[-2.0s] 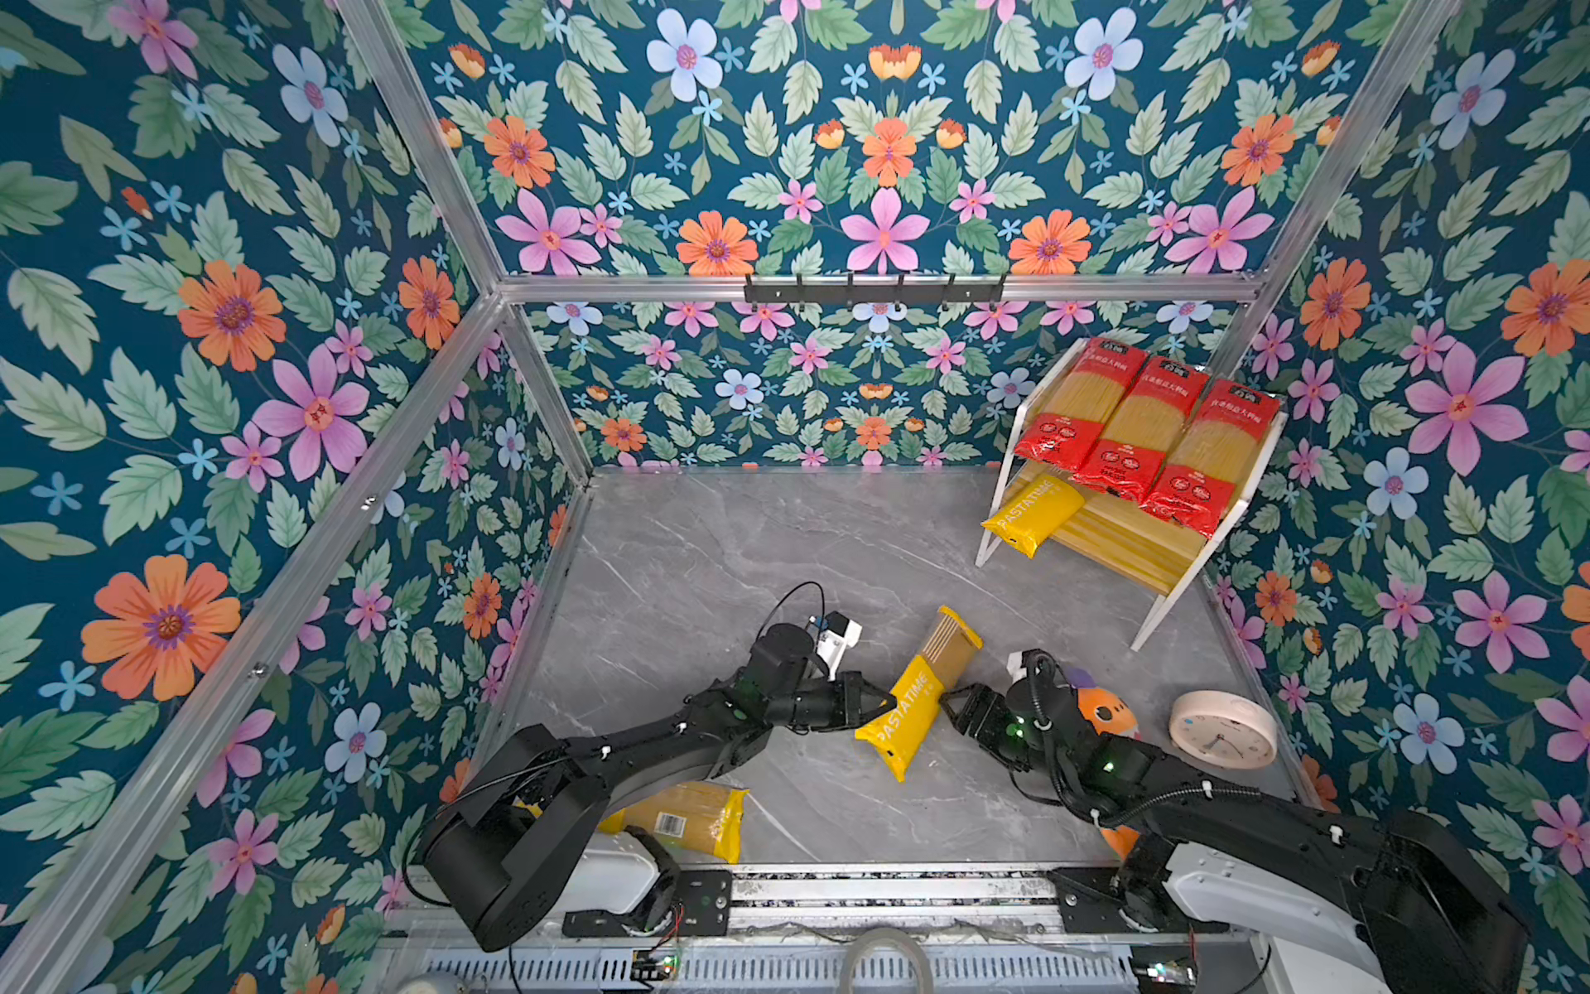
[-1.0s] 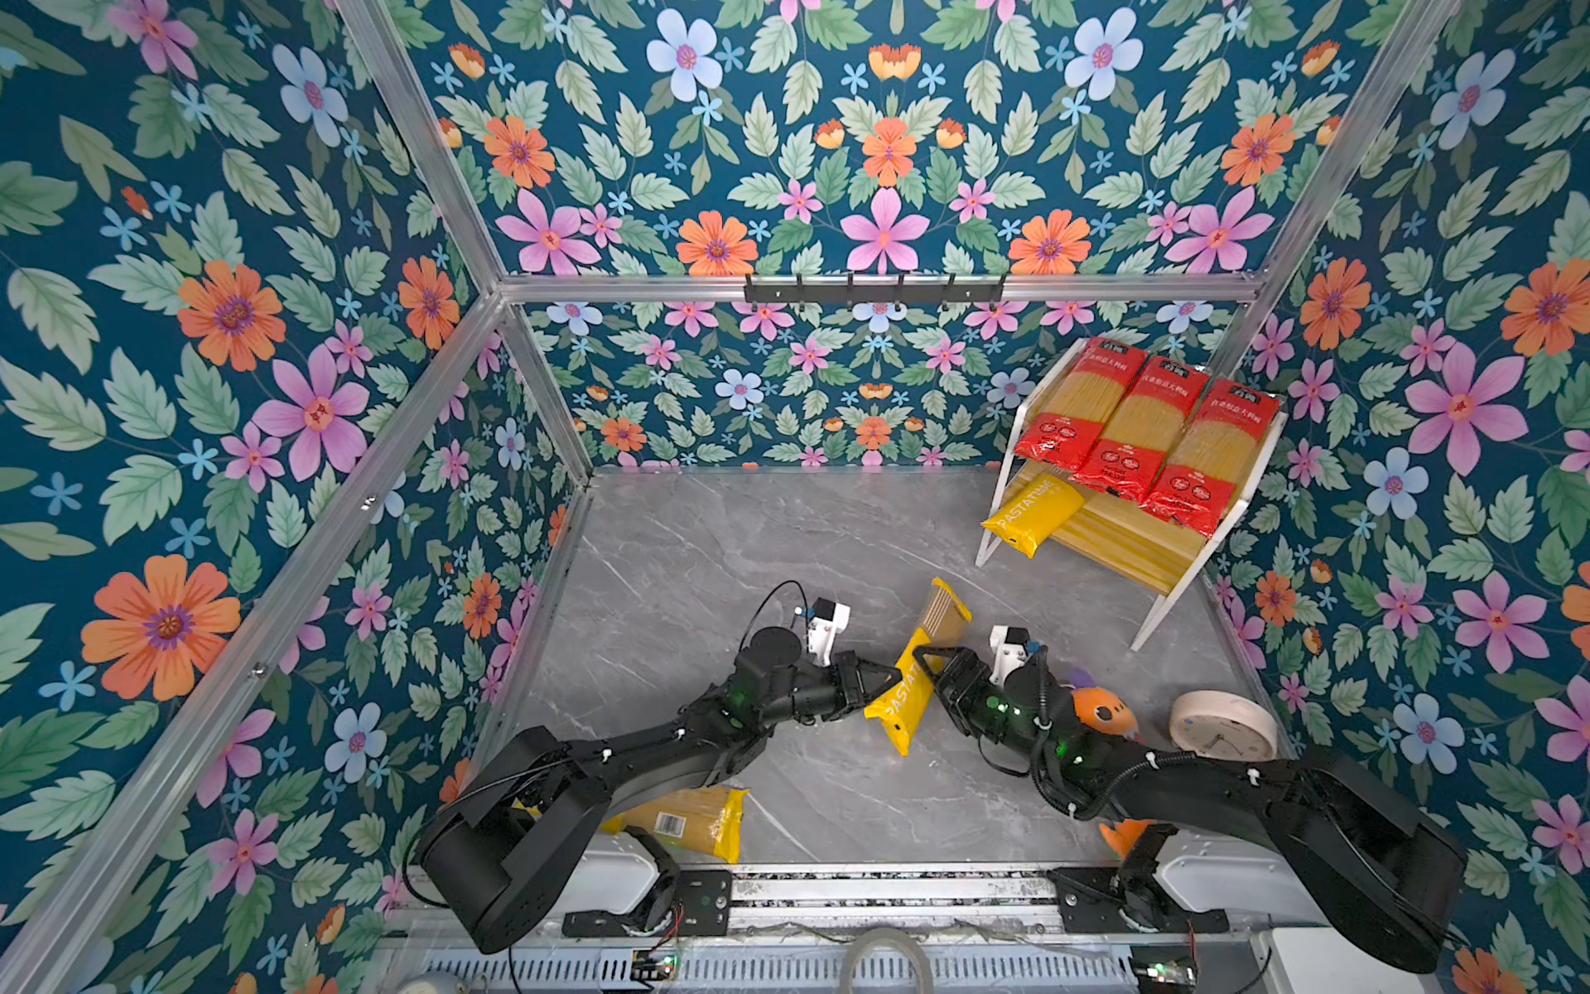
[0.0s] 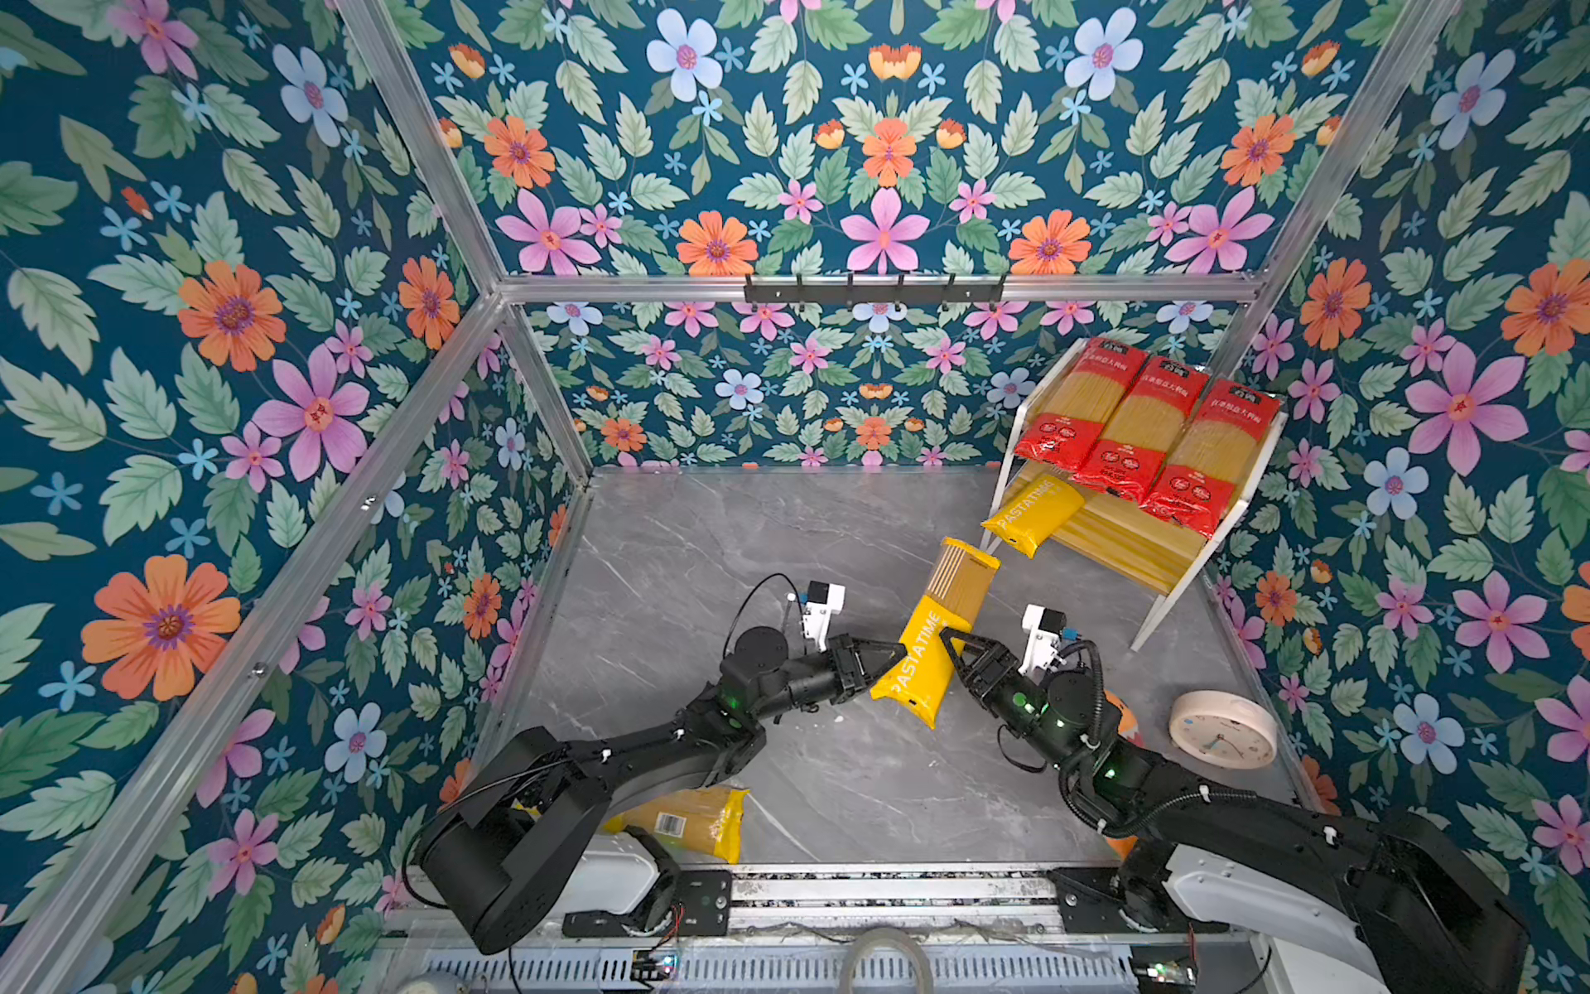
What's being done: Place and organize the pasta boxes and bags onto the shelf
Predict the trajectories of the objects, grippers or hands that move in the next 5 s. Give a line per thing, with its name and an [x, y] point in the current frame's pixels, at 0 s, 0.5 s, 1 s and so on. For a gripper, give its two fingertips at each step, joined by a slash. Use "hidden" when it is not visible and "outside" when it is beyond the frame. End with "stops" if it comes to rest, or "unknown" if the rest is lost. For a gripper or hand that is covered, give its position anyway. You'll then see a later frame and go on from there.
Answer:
yellow spaghetti bag: [937, 631] [935, 619] [922, 633] [922, 631] [922, 630] [922, 629] [927, 632] [941, 622] [960, 614] [981, 611] [1021, 604]
robot's left gripper: [905, 653]/[906, 652] [903, 652]/[904, 650] [912, 666]/[918, 657] [917, 651]/[921, 641] [909, 643]/[913, 632] [912, 656]/[917, 643] [917, 635]/[918, 627] [934, 611]/[934, 609] [955, 604]/[956, 602] [970, 600]/[972, 598] [971, 601]/[977, 594]
robot's right gripper: [942, 633]/[951, 645] [947, 624]/[950, 627] [934, 624]/[935, 624] [934, 619]/[934, 619] [947, 621]/[947, 622] [932, 621]/[933, 622] [944, 628]/[944, 629] [960, 648]/[970, 663] [957, 684]/[973, 695] [970, 678]/[974, 681] [998, 670]/[1003, 674]

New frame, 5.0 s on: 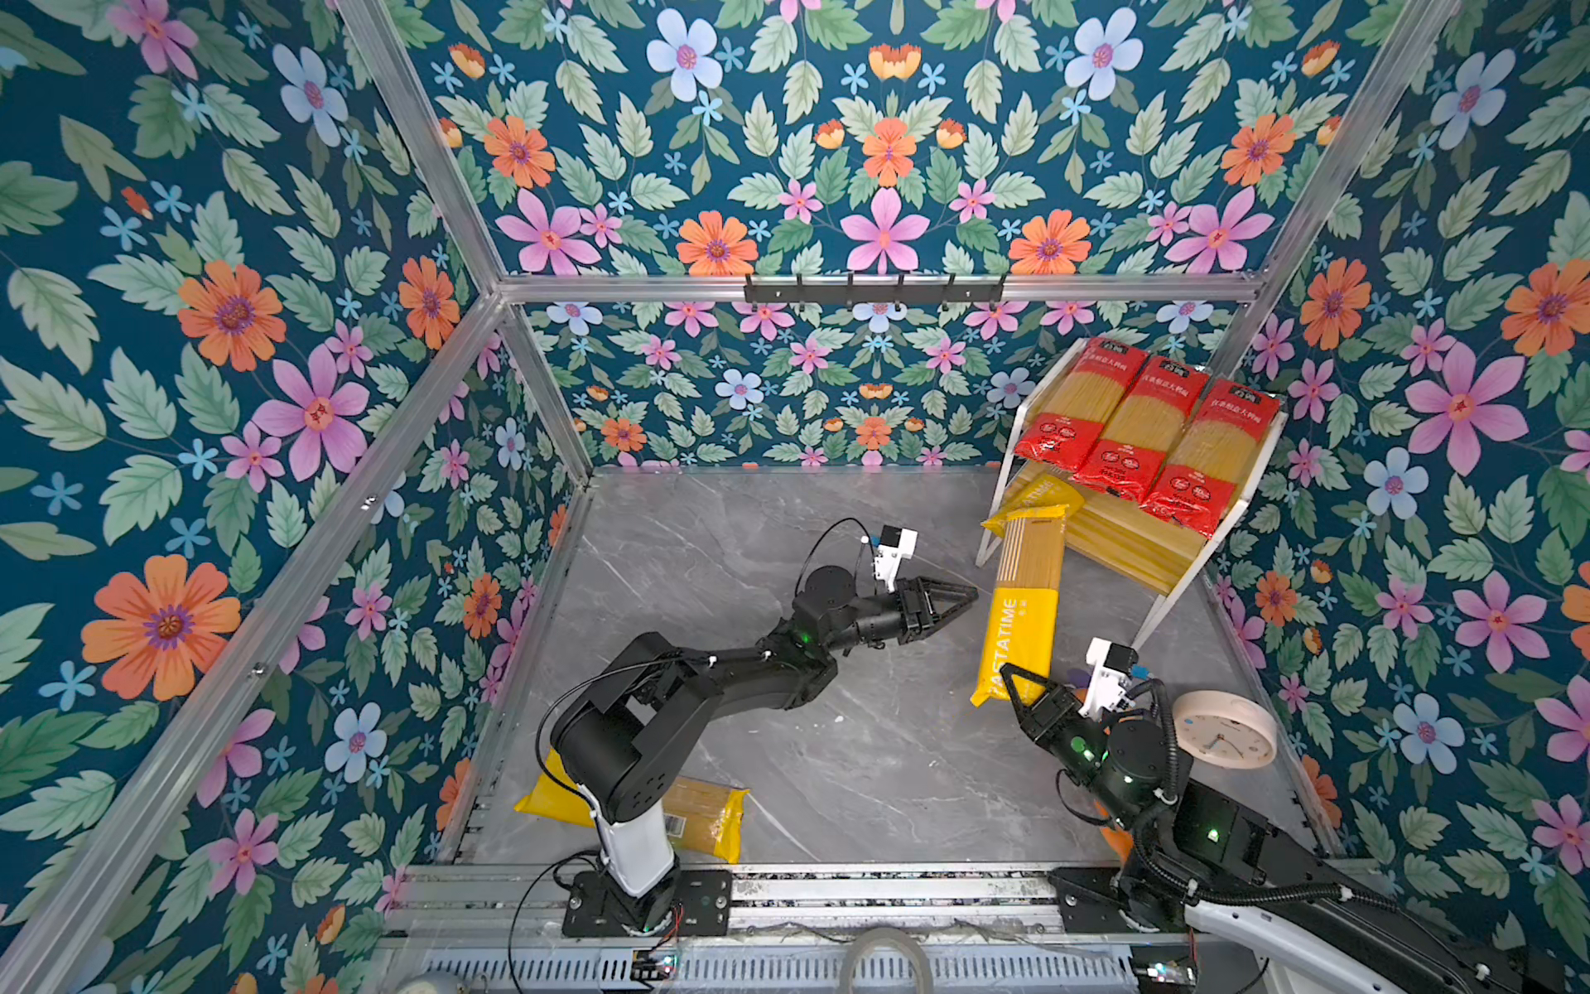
yellow spaghetti bag: [1024, 604] [1079, 572] [1106, 538] [1110, 517] stops
yellow spaghetti bag: [633, 805] [633, 805] [633, 805] [633, 805] [633, 805] [633, 805] [633, 805] [633, 805] [632, 803] [642, 791] [658, 774]
robot's left gripper: [971, 601]/[976, 594] [945, 634]/[952, 626] [936, 640]/[943, 633] [928, 645]/[937, 638] [929, 642]/[938, 636] [927, 644]/[935, 638] [908, 631]/[920, 624] [818, 631]/[842, 625] [694, 627]/[722, 613] [645, 599]/[670, 580] [642, 569]/[667, 550]
robot's right gripper: [1001, 670]/[1006, 673] [1055, 624]/[1059, 631] [1072, 579]/[1075, 587] [1070, 549]/[1075, 571] [1078, 582]/[1086, 610] [1078, 579]/[1082, 585] [1057, 573]/[1071, 595] [941, 659]/[965, 670] [775, 761]/[805, 744] [706, 838]/[733, 793] [704, 822]/[723, 781]

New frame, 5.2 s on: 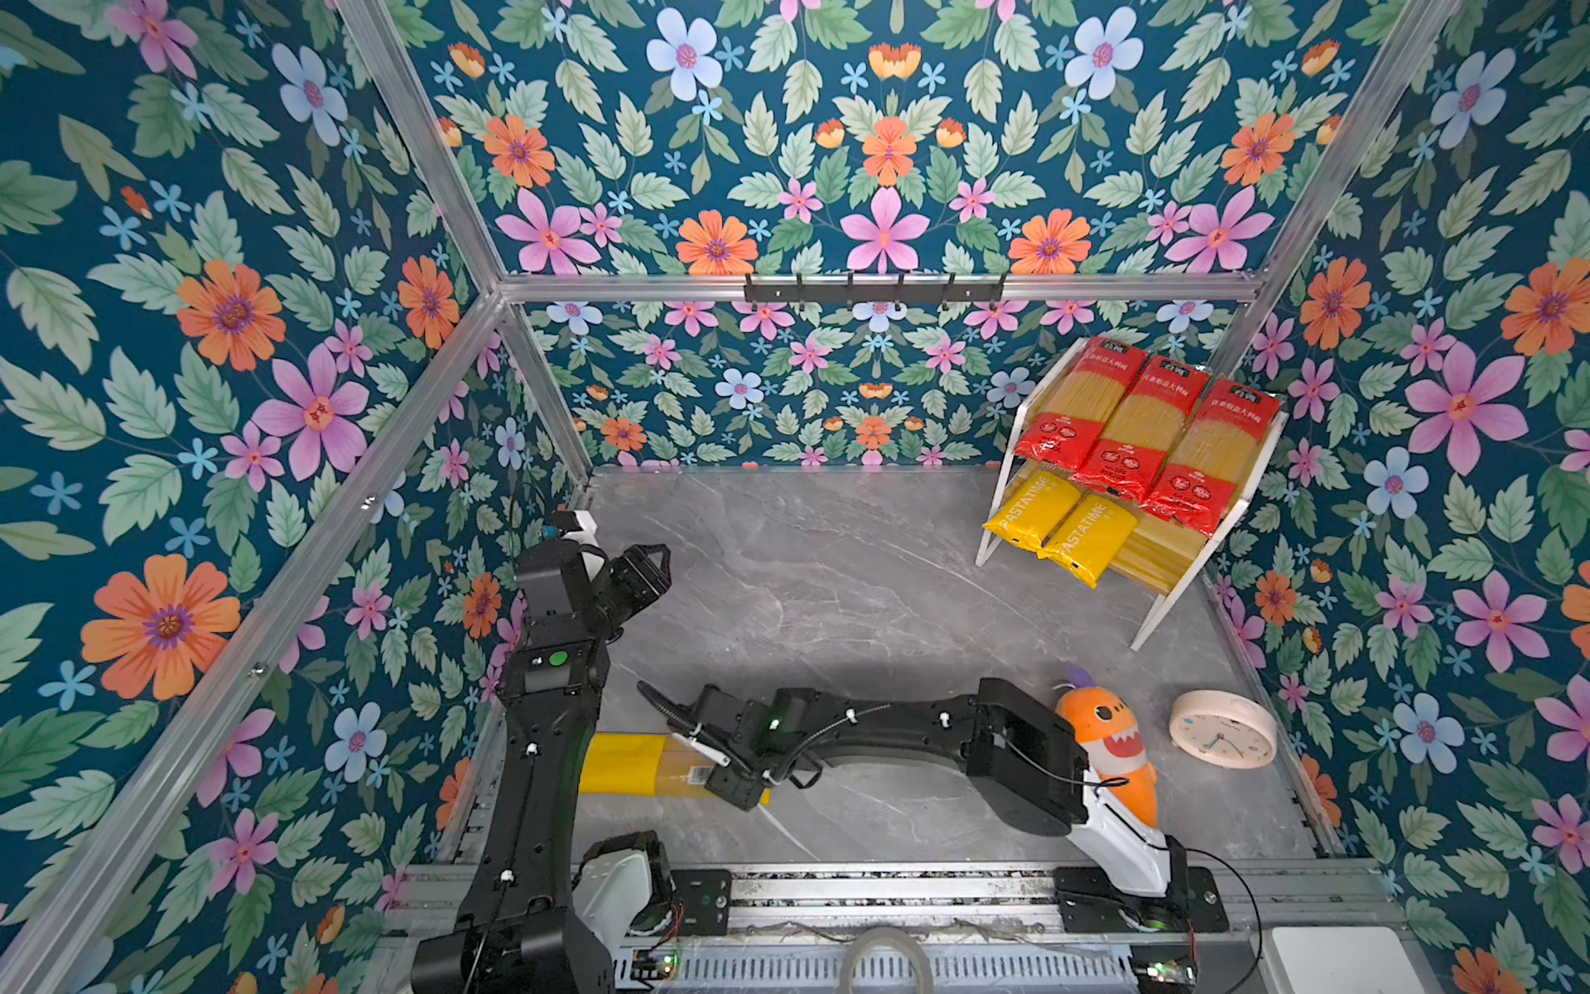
yellow spaghetti bag: [663, 768] [781, 695] [847, 707] [857, 713] [856, 712] [861, 693] [872, 661] [882, 629] [885, 673] [889, 733] [891, 735]
robot's left gripper: [644, 568]/[669, 550] [715, 605]/[740, 591] [755, 664]/[780, 652] [807, 707]/[832, 698] [828, 690]/[837, 686] [830, 682]/[840, 679] [816, 648]/[834, 644] [772, 625]/[790, 611] [761, 639]/[781, 624] [780, 660]/[804, 649] [817, 690]/[844, 686]
robot's right gripper: [732, 788]/[751, 751] [837, 729]/[865, 705] [868, 720]/[904, 714] [869, 663]/[896, 669] [850, 667]/[865, 668] [860, 664]/[862, 664] [877, 610]/[878, 609] [878, 618]/[879, 615] [858, 693]/[858, 691] [880, 776]/[887, 750] [918, 790]/[935, 781]

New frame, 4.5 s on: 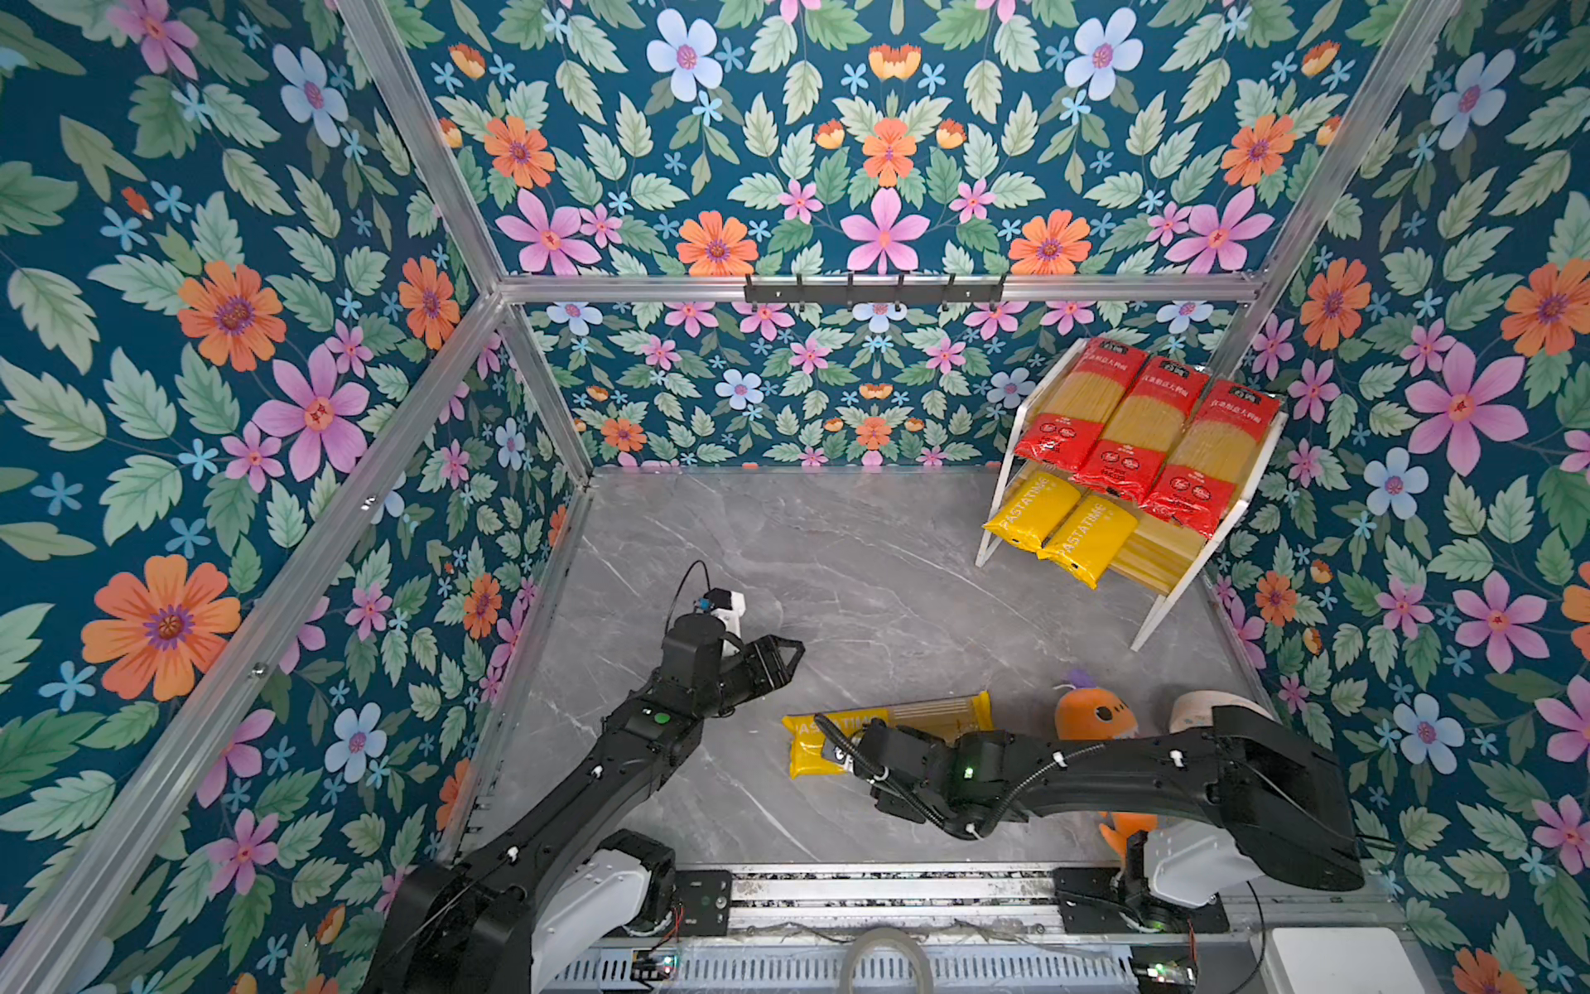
yellow spaghetti bag: [889, 733] [891, 735] [892, 725] [892, 708] [900, 705] [901, 702] [897, 702] [903, 687] [914, 661] [924, 635] [910, 618]
robot's left gripper: [780, 660]/[804, 649] [817, 690]/[844, 686] [818, 729]/[845, 726] [849, 732]/[875, 730] [859, 726]/[874, 726] [876, 723]/[889, 722] [868, 722]/[880, 721] [845, 700]/[868, 695] [867, 687]/[890, 684] [879, 689]/[899, 681] [910, 672]/[922, 661]
robot's right gripper: [880, 776]/[887, 750] [918, 790]/[935, 781] [920, 703]/[938, 704] [909, 684]/[941, 685] [914, 727]/[945, 747] [894, 720]/[916, 738] [904, 731]/[908, 734] [913, 714]/[915, 714] [931, 677]/[933, 676] [934, 639]/[936, 640] [918, 625]/[918, 626]

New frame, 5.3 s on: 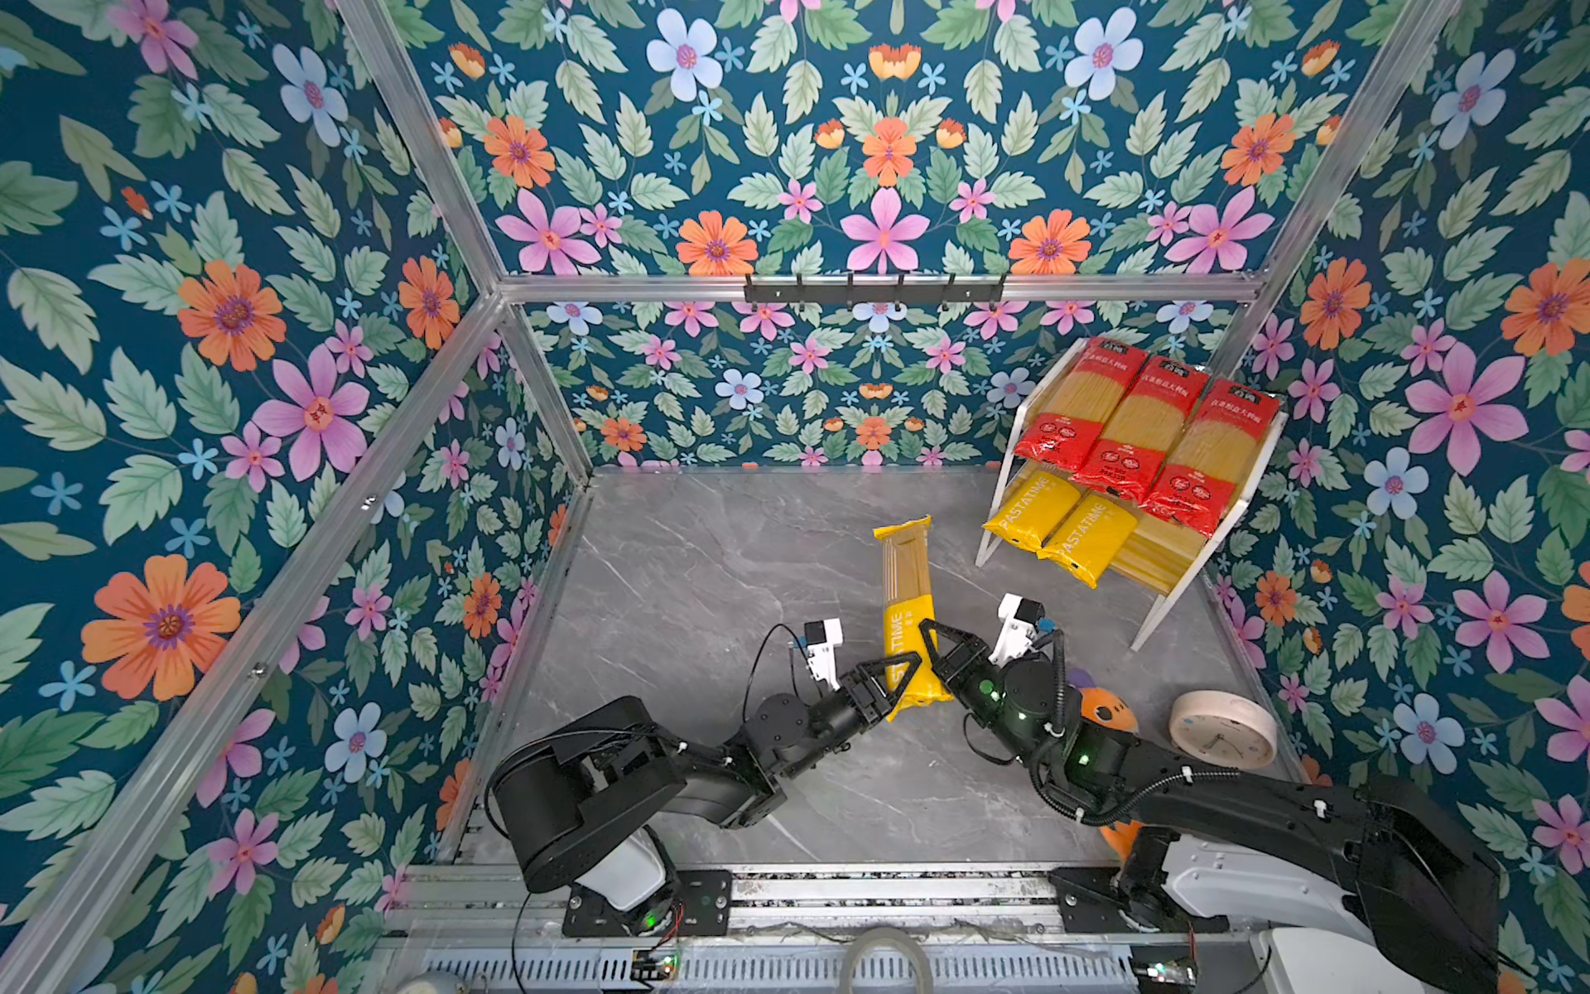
yellow spaghetti bag: [912, 614] [912, 612] [944, 626] [969, 633] [994, 617] [1002, 611] [1006, 607] [1014, 601] [1038, 584] [1068, 567] [1114, 548]
robot's left gripper: [911, 666]/[918, 658] [910, 667]/[912, 665] [933, 687]/[937, 687] [940, 692]/[945, 692] [942, 680]/[950, 679] [950, 655]/[956, 649] [970, 656]/[972, 655] [952, 637]/[954, 634] [963, 608]/[966, 606] [1020, 603]/[1023, 600] [1068, 584]/[1072, 581]
robot's right gripper: [923, 624]/[923, 625] [934, 635]/[942, 646] [944, 640]/[959, 655] [953, 634]/[954, 637] [986, 605]/[986, 609] [1002, 610]/[1002, 616] [1013, 612]/[1016, 624] [991, 630]/[999, 645] [979, 620]/[988, 632] [961, 573]/[970, 581] [986, 560]/[1006, 561]

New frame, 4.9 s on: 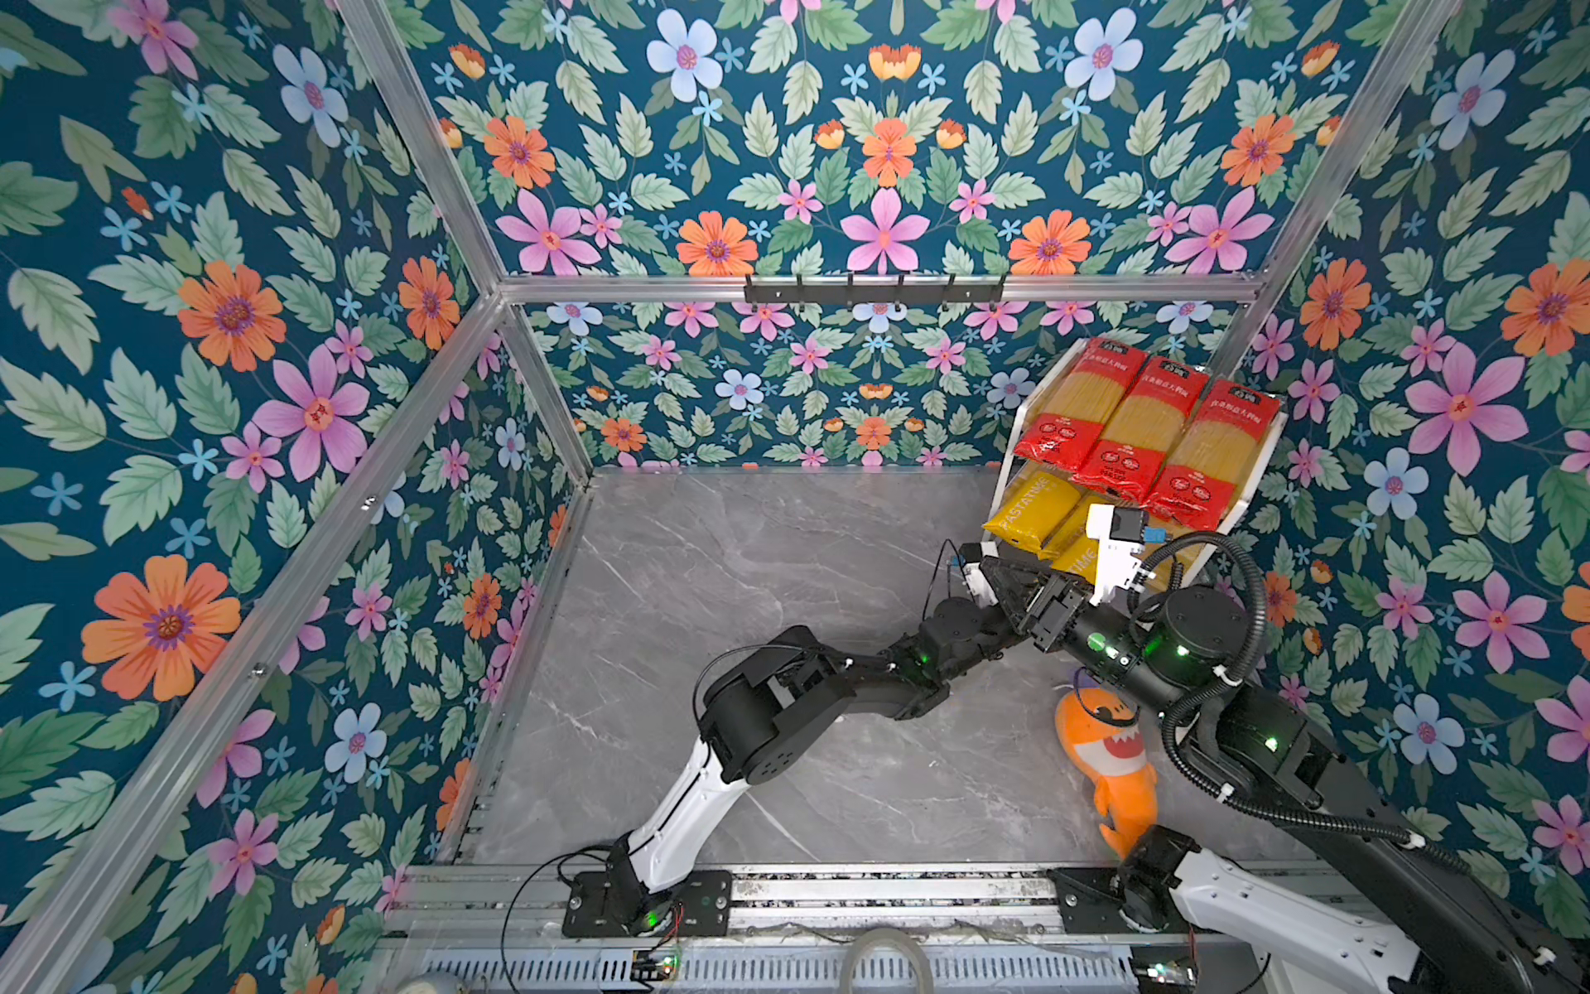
yellow spaghetti bag: [1108, 549] [1135, 542] [1158, 544] stops
robot's left gripper: [1060, 585]/[1063, 582] [1084, 576]/[1088, 573] [1119, 565]/[1123, 560] [1120, 571]/[1137, 549] [1102, 610]/[1115, 595] [1119, 589]/[1122, 585] [1023, 631]/[1044, 621] [829, 639]/[869, 638] [639, 640]/[694, 630] [624, 625]/[677, 615] [628, 610]/[681, 602]
robot's right gripper: [983, 560]/[1002, 563] [1008, 554]/[1035, 547] [1025, 559]/[1061, 547] [1039, 563]/[1079, 551] [1026, 562]/[1067, 550] [1024, 560]/[1065, 550] [997, 580]/[1034, 572] [1000, 672]/[1035, 671] [1076, 650]/[1116, 655] [1082, 634]/[1119, 640] [1074, 617]/[1108, 620]

